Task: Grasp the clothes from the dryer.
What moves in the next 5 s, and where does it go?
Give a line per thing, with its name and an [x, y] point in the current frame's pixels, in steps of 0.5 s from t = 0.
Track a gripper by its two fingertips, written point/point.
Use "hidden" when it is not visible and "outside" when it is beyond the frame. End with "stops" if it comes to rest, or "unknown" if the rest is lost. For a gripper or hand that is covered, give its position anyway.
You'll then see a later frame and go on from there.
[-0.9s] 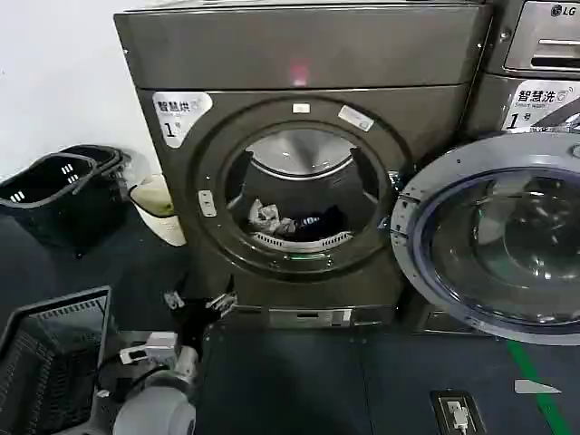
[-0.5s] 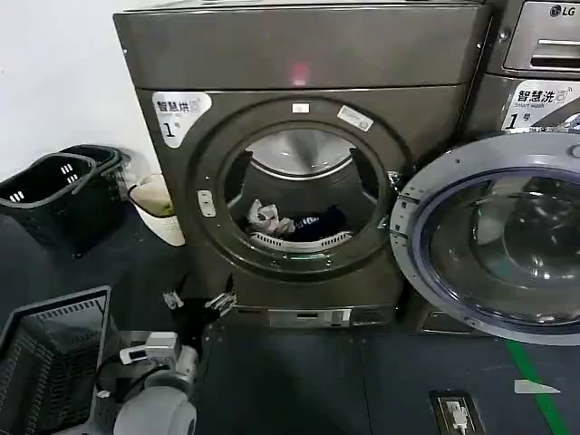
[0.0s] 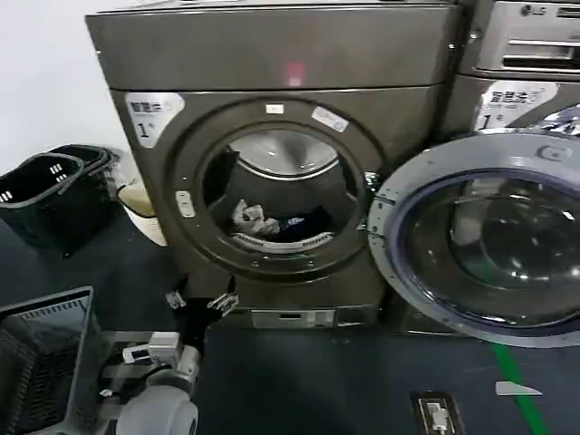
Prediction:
light patterned garment: [253, 220] [237, 220] [230, 221] [224, 225] [221, 233] [221, 240] [219, 248] hidden hidden hidden hidden
robot's left gripper: [191, 274]/[227, 275] [194, 275]/[230, 277] [195, 273]/[231, 274] [196, 273]/[231, 274] [193, 273]/[228, 274] [192, 273]/[228, 273] [192, 271]/[228, 272] [199, 244]/[233, 245] [223, 198]/[252, 199] [240, 175]/[265, 180] [266, 201]/[280, 220]

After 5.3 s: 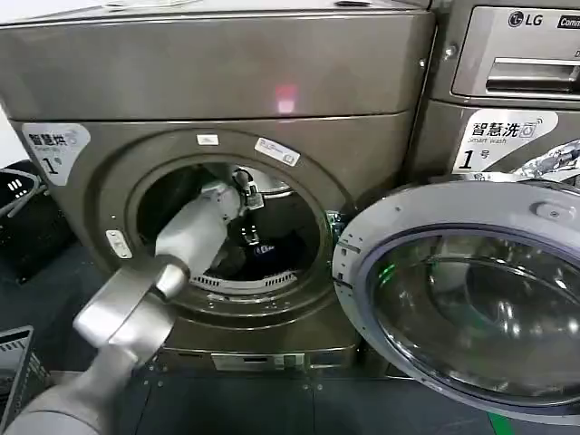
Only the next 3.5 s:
light patterned garment: [219, 254] [219, 254] [219, 255] [225, 252] [256, 232] [267, 210] [248, 195] [239, 196]
robot's left gripper: [255, 213]/[260, 236] [227, 225]/[225, 249] [223, 247]/[223, 252] [223, 250]/[223, 250] [262, 223]/[262, 223] [270, 185]/[270, 185] [242, 173]/[242, 173] [232, 172]/[232, 172]

